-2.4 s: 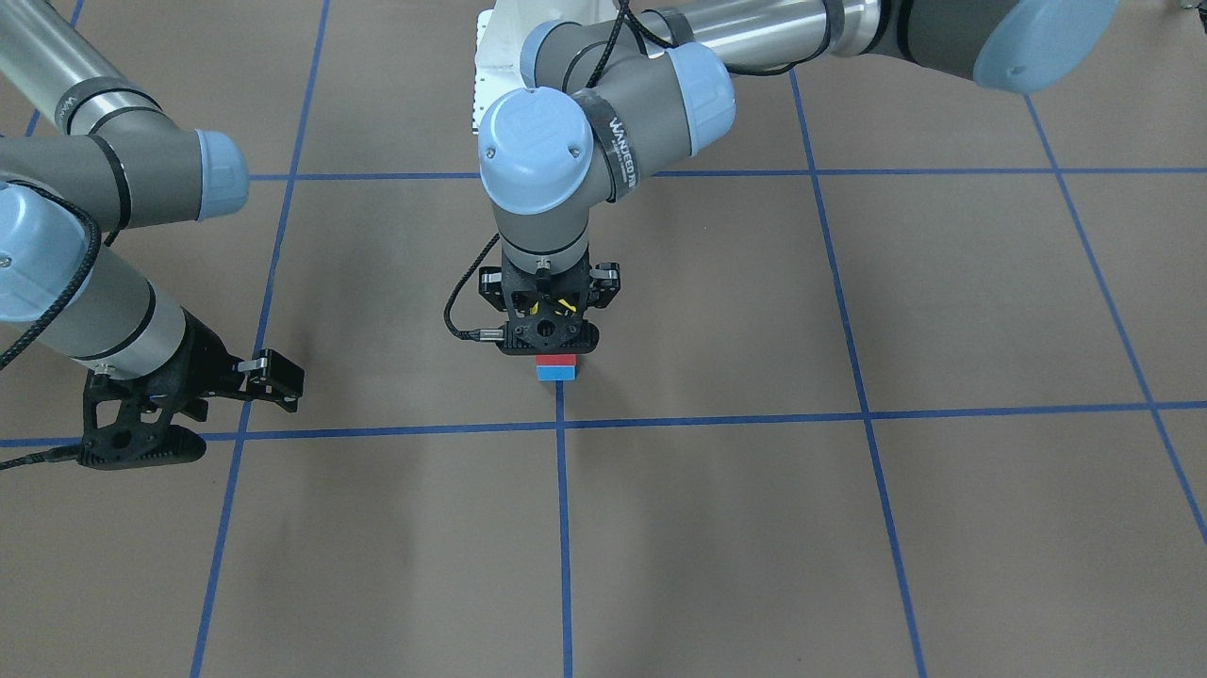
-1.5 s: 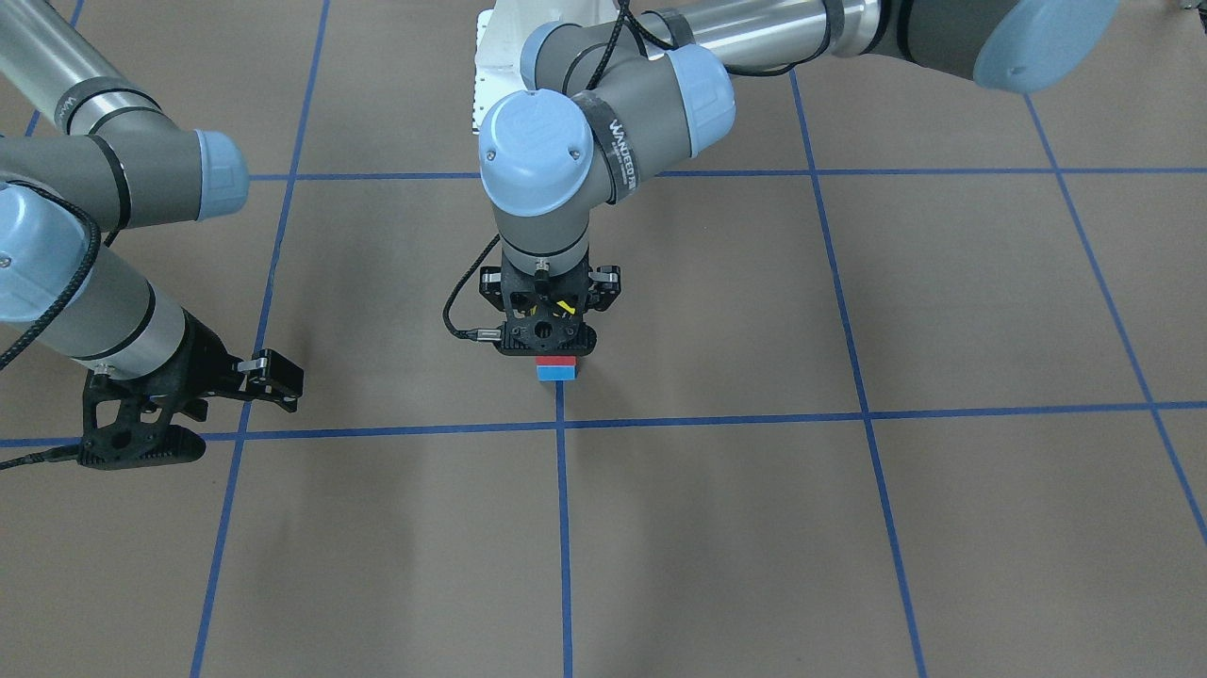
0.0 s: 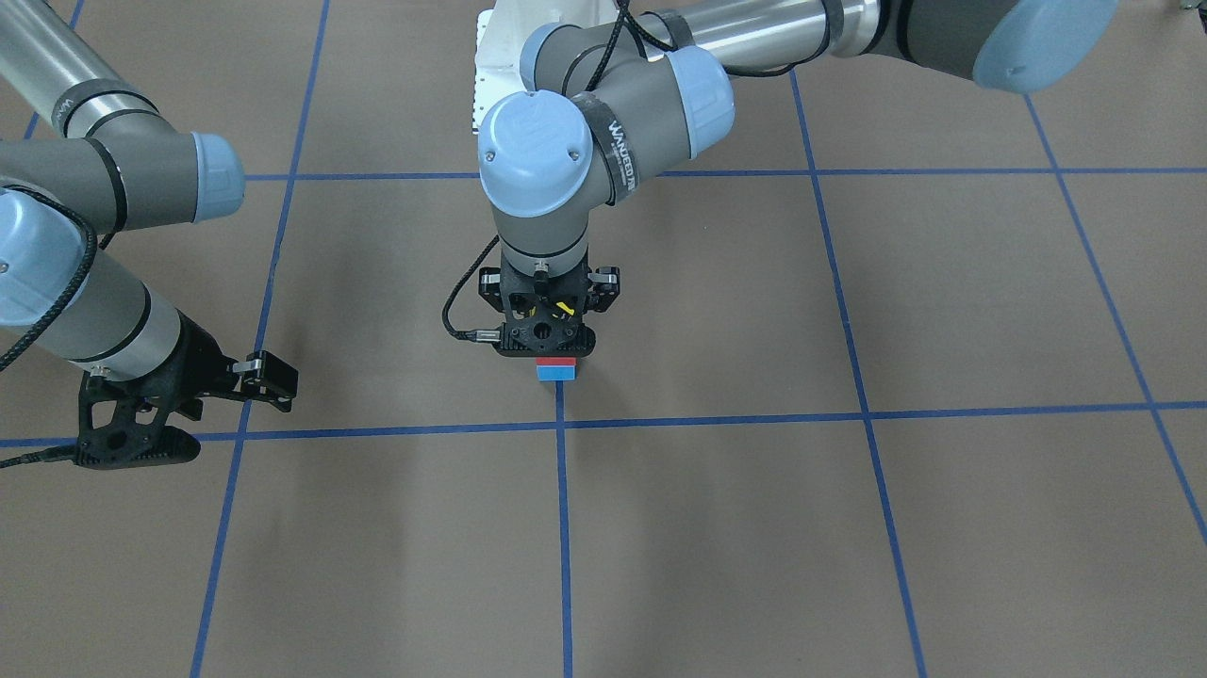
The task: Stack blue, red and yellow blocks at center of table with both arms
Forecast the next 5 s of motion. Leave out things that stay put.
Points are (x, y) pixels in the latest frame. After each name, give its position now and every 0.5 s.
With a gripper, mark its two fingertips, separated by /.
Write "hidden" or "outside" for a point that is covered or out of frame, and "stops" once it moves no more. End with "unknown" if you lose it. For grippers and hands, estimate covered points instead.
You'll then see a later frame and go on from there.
robot's left gripper: (575, 321)/(532, 321) (576, 323)/(532, 323) (573, 323)/(529, 323) (591, 319)/(515, 319) (585, 307)/(506, 305) (745, 297)/(664, 292) (1041, 315)/(956, 309) outside/(1129, 280) outside/(1196, 281) outside outside
robot's right gripper: (291, 409)/(209, 419) (292, 409)/(209, 418) (292, 408)/(209, 418) (292, 409)/(209, 419) (286, 409)/(202, 419) (185, 424)/(95, 443) (12, 415)/outside outside outside outside outside

